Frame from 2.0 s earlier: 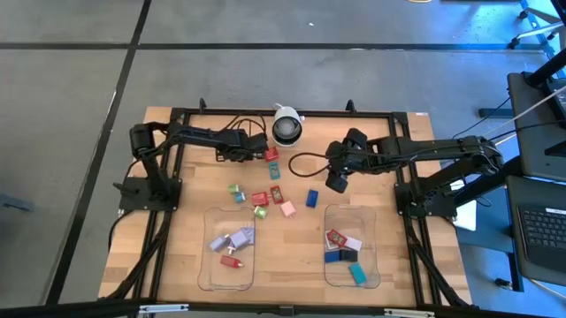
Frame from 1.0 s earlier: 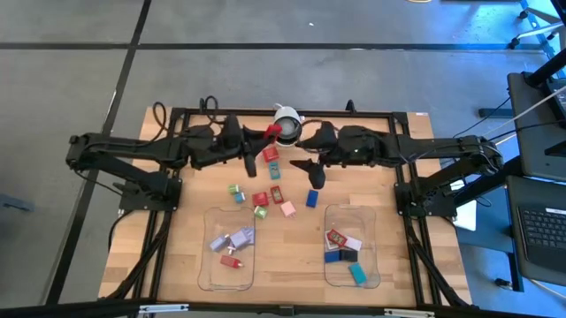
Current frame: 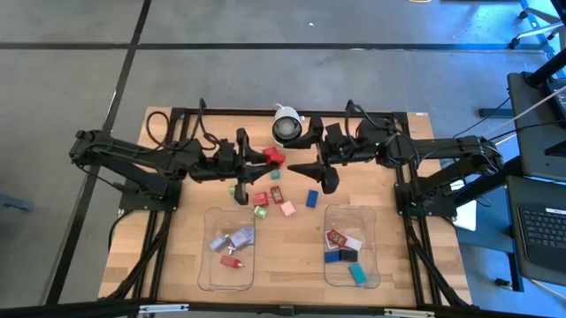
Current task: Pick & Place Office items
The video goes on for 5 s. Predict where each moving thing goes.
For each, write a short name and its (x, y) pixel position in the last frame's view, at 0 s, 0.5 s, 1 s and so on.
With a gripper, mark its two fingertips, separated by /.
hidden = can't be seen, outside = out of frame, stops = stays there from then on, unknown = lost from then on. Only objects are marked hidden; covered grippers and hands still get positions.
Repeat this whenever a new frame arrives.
red rectangular box: (277, 158) (286, 161) (288, 157) (296, 159) (311, 166) (328, 191) (344, 226) (343, 237) (343, 240) (347, 243) (351, 246)
robot's left gripper: (278, 160)/(278, 164) (289, 165)/(289, 168) (290, 165)/(290, 169) (290, 163)/(290, 171) (290, 168)/(290, 183) (287, 171)/(289, 184) (286, 170)/(289, 183) (285, 170)/(288, 182) (285, 165)/(288, 177) (285, 165)/(288, 177) (280, 161)/(285, 173)
robot's right gripper: (287, 168)/(283, 147) (282, 168)/(280, 148) (278, 164)/(276, 155) (277, 160)/(277, 157) (292, 156)/(292, 152) (336, 206)/(336, 202) (343, 229)/(344, 226) (342, 239)/(343, 235) (342, 239)/(344, 236) (337, 244)/(341, 234) (337, 228)/(340, 217)

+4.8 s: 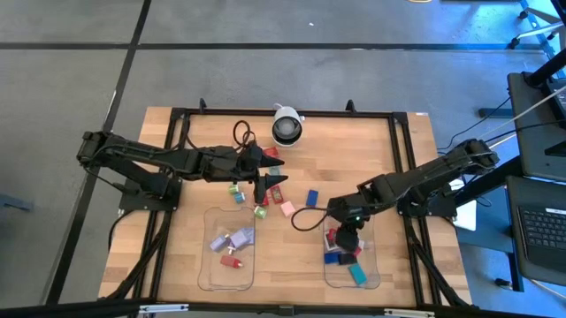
blue rectangular box: (312, 199) (312, 199) (312, 199) (312, 199) (312, 199) (312, 199) (314, 199) (315, 195) hidden (305, 142) (302, 148)
robot's left gripper: (285, 164)/(288, 176) (272, 162)/(278, 172) (256, 165)/(263, 174) (247, 161)/(255, 169) (245, 162)/(254, 170) (245, 162)/(253, 171) (245, 162)/(253, 171) (244, 160)/(253, 168) stops
robot's right gripper: (338, 241)/(341, 231) (325, 194)/(331, 184) (303, 170)/(313, 166) (297, 186)/(311, 183) (307, 195)/(322, 193) (305, 198)/(320, 196) (306, 199)/(319, 195) (308, 194)/(315, 191) (305, 173)/(312, 170) (301, 143)/(305, 137) (298, 151)/(300, 143)

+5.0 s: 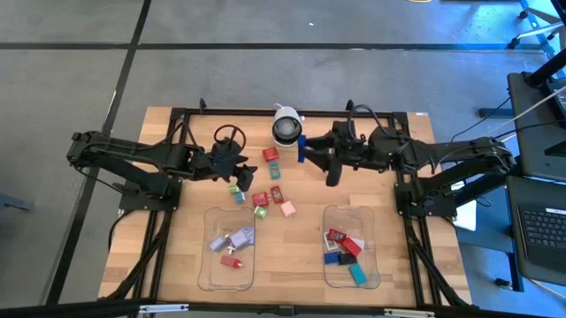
blue rectangular box: (302, 148) (310, 191) (320, 222) (333, 244) (336, 254) hidden hidden (341, 250) stops
robot's left gripper: (248, 160)/(257, 168) (249, 164)/(257, 172) (250, 166)/(258, 173) (251, 173)/(259, 179) (256, 179)/(264, 185) (258, 184)/(264, 190) (258, 182)/(263, 191) (262, 170)/(271, 182) (269, 171)/(273, 187) (261, 169)/(274, 172) (266, 169)/(280, 171)
robot's right gripper: (298, 151)/(300, 143) (307, 201)/(303, 192) (324, 233)/(322, 225) (342, 251)/(344, 243) (341, 256)/(345, 247) (338, 256)/(344, 244) (339, 256)/(346, 242) (330, 221)/(340, 211) (327, 207)/(338, 199) (325, 199)/(336, 192) (325, 202)/(336, 194)

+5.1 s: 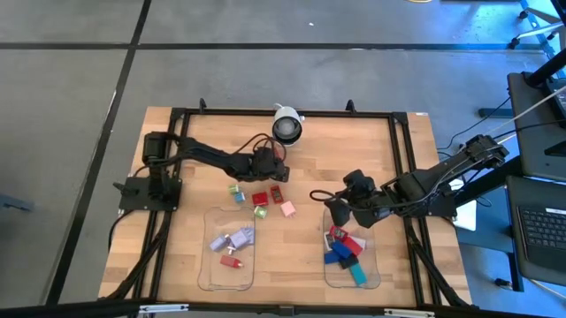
teal rectangular box: hidden hidden hidden (272, 178) (272, 178) (276, 178) (279, 179) (279, 179) (279, 179) (279, 180) (284, 182)
robot's left gripper: (267, 167)/(281, 169) (263, 162)/(273, 165) (268, 169)/(276, 177) (260, 180)/(273, 180) (269, 180)/(282, 177) (271, 174)/(282, 176) (276, 171)/(283, 182) (279, 177)/(283, 190) (277, 172)/(281, 184) (278, 173)/(280, 179) (286, 166)/(288, 173)

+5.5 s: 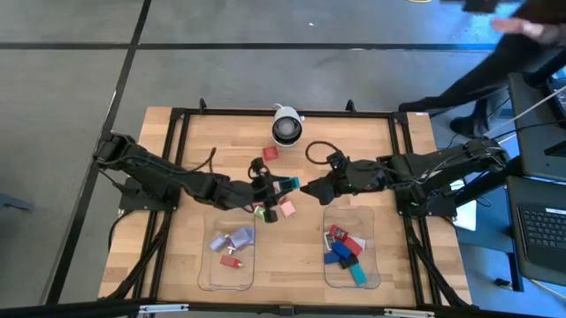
teal rectangular box: (288, 184) (290, 184) (292, 184) (301, 195) (325, 220) (338, 237) (336, 243) (333, 246) stops
robot's left gripper: (289, 180)/(292, 187) (294, 180)/(296, 188) (293, 181)/(295, 189) (293, 181)/(296, 192) (289, 183)/(295, 197) (280, 191)/(286, 202) (272, 191)/(278, 203) (259, 178)/(266, 188) (261, 174)/(266, 185) (265, 190)/(269, 202) (267, 172)/(273, 183)
robot's right gripper: (301, 190)/(308, 185) (291, 190)/(299, 186) (291, 184)/(295, 182) (293, 185)/(295, 184) (325, 214)/(327, 213) (349, 250)/(351, 247) (346, 255)/(350, 250) (342, 255)/(351, 246) (335, 243)/(345, 234) (332, 237)/(342, 228) (331, 235)/(341, 226)

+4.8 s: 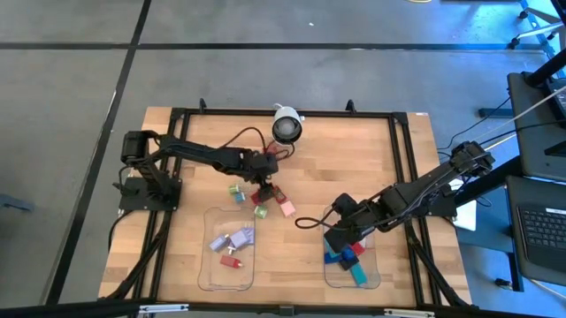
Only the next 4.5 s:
red pencil sharpener: (258, 197) (259, 196) hidden hidden hidden hidden (280, 172) (272, 195) (245, 242) hidden
robot's left gripper: (267, 175)/(272, 188) (261, 185)/(265, 197) (262, 185)/(267, 198) (259, 187)/(266, 200) (257, 186)/(263, 194) (270, 181)/(273, 185) (286, 167)/(288, 173) (281, 190)/(282, 196) (249, 245)/(250, 251) (227, 241)/(231, 245)
robot's right gripper: (331, 236)/(341, 227) (331, 235)/(341, 226) (330, 235)/(340, 226) (330, 235)/(340, 226) (330, 235)/(340, 225) (329, 233)/(339, 223) (324, 223)/(334, 213) (314, 226)/(322, 213) stops

